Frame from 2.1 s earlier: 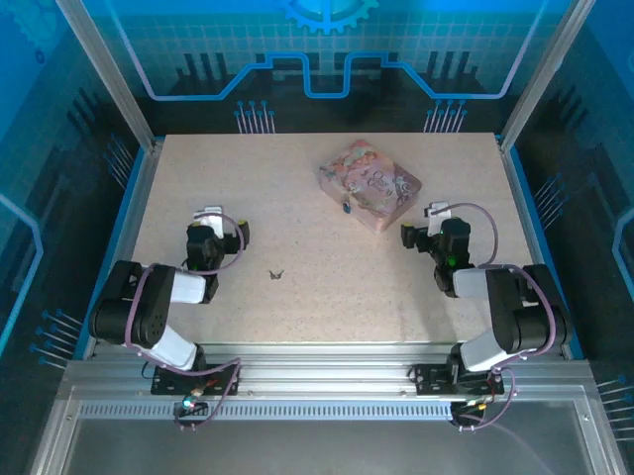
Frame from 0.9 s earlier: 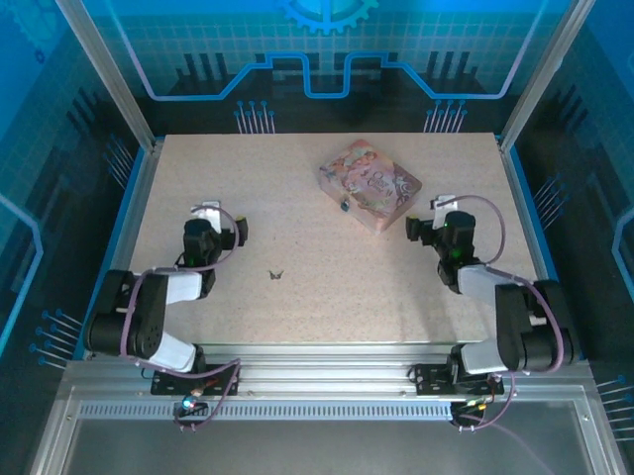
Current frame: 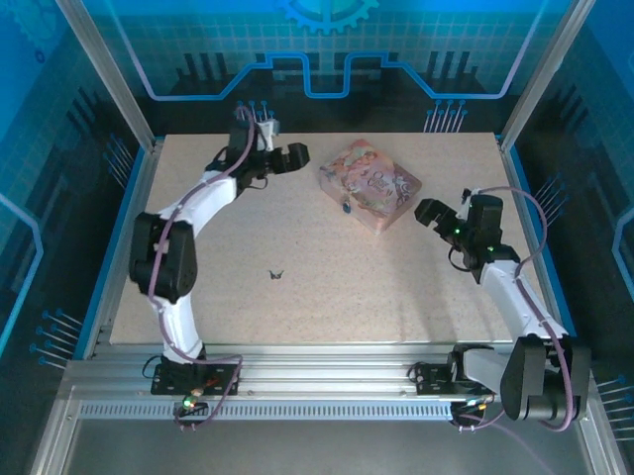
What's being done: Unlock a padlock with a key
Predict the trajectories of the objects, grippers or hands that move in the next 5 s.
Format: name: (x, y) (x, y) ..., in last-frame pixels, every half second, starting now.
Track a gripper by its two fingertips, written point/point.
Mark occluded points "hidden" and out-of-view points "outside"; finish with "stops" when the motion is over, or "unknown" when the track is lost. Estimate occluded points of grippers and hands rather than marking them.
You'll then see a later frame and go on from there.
pink illustrated tin box: (369, 185) (369, 185) (366, 191) (362, 198) (354, 205) (341, 211) (334, 215) (335, 217) stops
small blue padlock: (346, 206) (346, 206) (348, 215) (352, 226) (349, 235) (339, 242) (334, 246) (335, 248) stops
robot's left gripper: (276, 155)/(304, 151) (319, 154)/(345, 152) (327, 176)/(350, 175) (327, 192)/(349, 192) (298, 217)/(322, 216) (284, 226)/(307, 223) (286, 224)/(309, 220) (289, 226)/(312, 222) (288, 228)/(312, 224) (260, 228)/(287, 222) (255, 261)/(276, 255)
robot's right gripper: (425, 204)/(449, 222) (413, 213)/(435, 233) (406, 201)/(427, 220) (401, 189)/(419, 204) (370, 192)/(390, 203) (355, 199)/(376, 208) (358, 205)/(379, 214) (361, 209)/(383, 218) (362, 210)/(384, 219) (376, 206)/(401, 213) (353, 245)/(376, 240)

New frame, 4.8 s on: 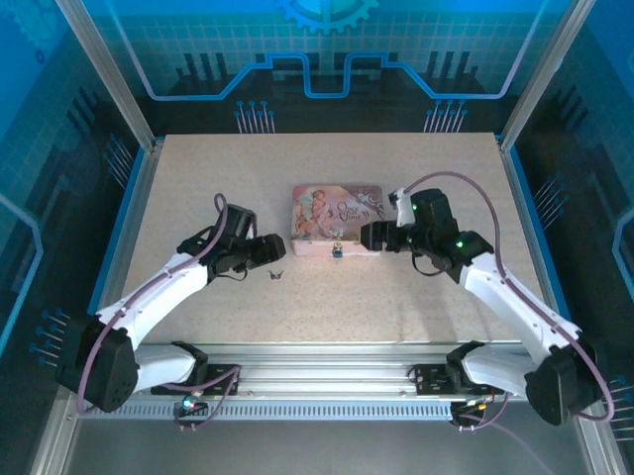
small keys on a ring: (276, 275) hidden hidden hidden hidden hidden (333, 217) (347, 219) (347, 220) (350, 220) (355, 219)
robot's left gripper: (252, 252)/(276, 246) (263, 272)/(279, 267) (266, 273)/(276, 268) (272, 268)/(272, 268) (272, 248)/(272, 248) (297, 216)/(298, 216) (331, 206)/(331, 206) (343, 209)/(343, 209) stops
robot's right gripper: (364, 228)/(388, 227) (339, 267)/(362, 258) (339, 274)/(361, 264) (340, 273)/(364, 265) (343, 266)/(367, 259) (354, 248)/(372, 245) (352, 226)/(360, 222) (349, 221)/(354, 218) stops

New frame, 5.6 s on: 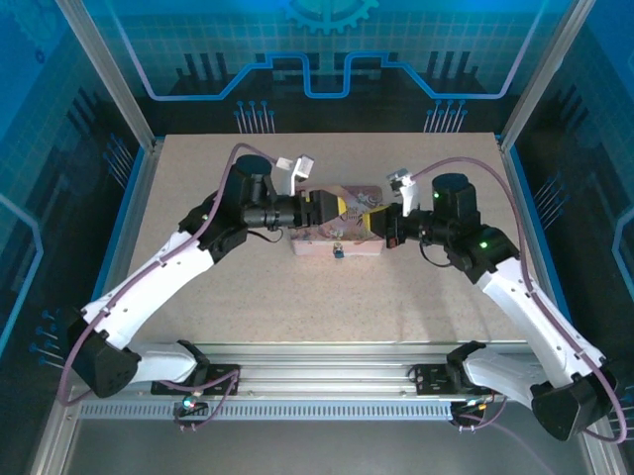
small keys on a ring: (361, 218) (366, 205) (365, 204) (362, 210) (363, 210) (364, 210) (363, 210) (361, 211) (356, 220) (353, 245) (355, 248)
robot's left gripper: (330, 203)/(343, 201) (337, 206)/(344, 205) (350, 205)/(353, 205) (354, 204)/(357, 205) (354, 204)/(358, 205) (355, 204)/(357, 205) (355, 204)/(357, 205) (356, 206)/(356, 206) (347, 213)/(347, 213) (347, 240)/(347, 240) (346, 242)/(346, 242)
robot's right gripper: (366, 211)/(367, 211) (376, 199)/(376, 199) (376, 196)/(376, 196) (372, 202)/(373, 202) (373, 202)/(373, 202) (374, 203)/(374, 203) (372, 203)/(373, 203) (373, 204)/(373, 204) (378, 223)/(387, 224) (360, 238)/(373, 237) (354, 240)/(368, 237)

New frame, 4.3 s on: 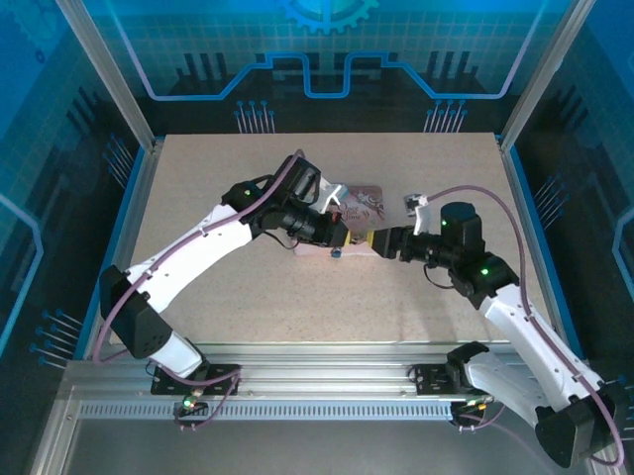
small keys on a ring: (353, 243) (355, 248) (355, 247) (357, 251) (362, 249) stops
robot's right gripper: (370, 230)/(383, 230) (355, 239)/(368, 237) (356, 235)/(367, 233) (369, 233)/(381, 232) (371, 234)/(377, 233) (370, 229)/(373, 227) (368, 233)/(369, 232) (368, 236)/(369, 234) (366, 237)/(366, 237) stops

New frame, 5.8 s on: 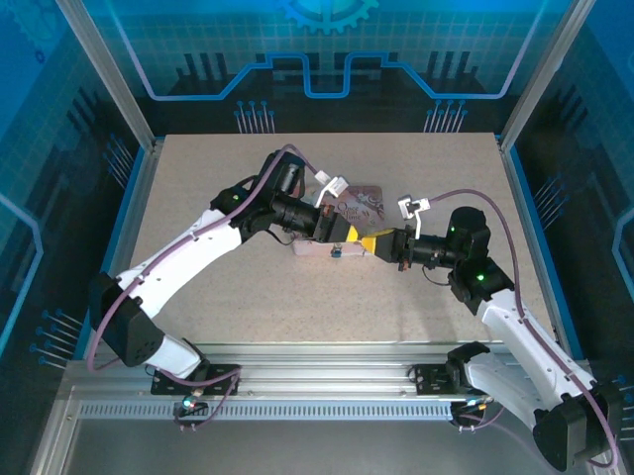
small keys on a ring: (362, 245) (363, 243) (363, 241) (362, 240) (361, 237) (368, 219) (369, 195) (366, 181) (363, 170) (360, 175) (358, 179)
robot's left gripper: (356, 233)/(357, 233) (360, 232)/(360, 232) (359, 228)/(359, 228) (358, 227)/(358, 227) (347, 225)/(358, 226) (307, 238)/(330, 240) (309, 259)/(336, 261) (323, 256)/(348, 258) (328, 251)/(353, 257) (342, 250)/(363, 259) (341, 245)/(361, 252)
robot's right gripper: (364, 236)/(365, 236) (364, 235)/(366, 233) (367, 232)/(368, 230) (367, 232)/(367, 232) (368, 233)/(368, 233) (377, 215)/(377, 215) (375, 186)/(375, 186) (375, 167)/(376, 167) (369, 166)/(369, 166) (366, 168)/(366, 168) (363, 174)/(364, 174)

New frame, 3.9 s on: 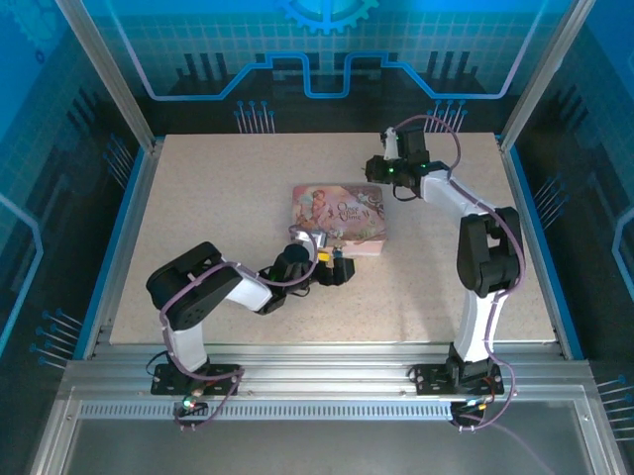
pink illustrated tin box: (338, 220) (339, 217) (341, 215) (341, 214) (342, 213) (343, 211) (345, 210) stops
small blue padlock: (338, 251) (341, 249) (344, 247) (344, 246) (342, 246) (345, 244) (350, 241) stops
small keys on a ring: (364, 169) (361, 174) (358, 178) (357, 180) (357, 182) (357, 182) (357, 183) (357, 183) (358, 183) (358, 178) (358, 172)
robot's left gripper: (327, 251)/(353, 256) (340, 250)/(362, 259) (341, 246)/(361, 253) (335, 243)/(356, 249) (326, 247)/(352, 253) (339, 241)/(364, 247) (338, 241)/(363, 247) (341, 239)/(367, 245) (351, 238)/(369, 242) (347, 243)/(367, 247) (334, 249)/(355, 253)
robot's right gripper: (370, 165)/(370, 166) (367, 167)/(367, 168) (364, 172)/(364, 172) (363, 176)/(363, 176) (362, 177)/(363, 177) (362, 177)/(363, 177) (362, 178)/(363, 179) (363, 179)/(363, 179) (363, 179)/(364, 179) (364, 178)/(365, 178) (368, 149)/(369, 149)

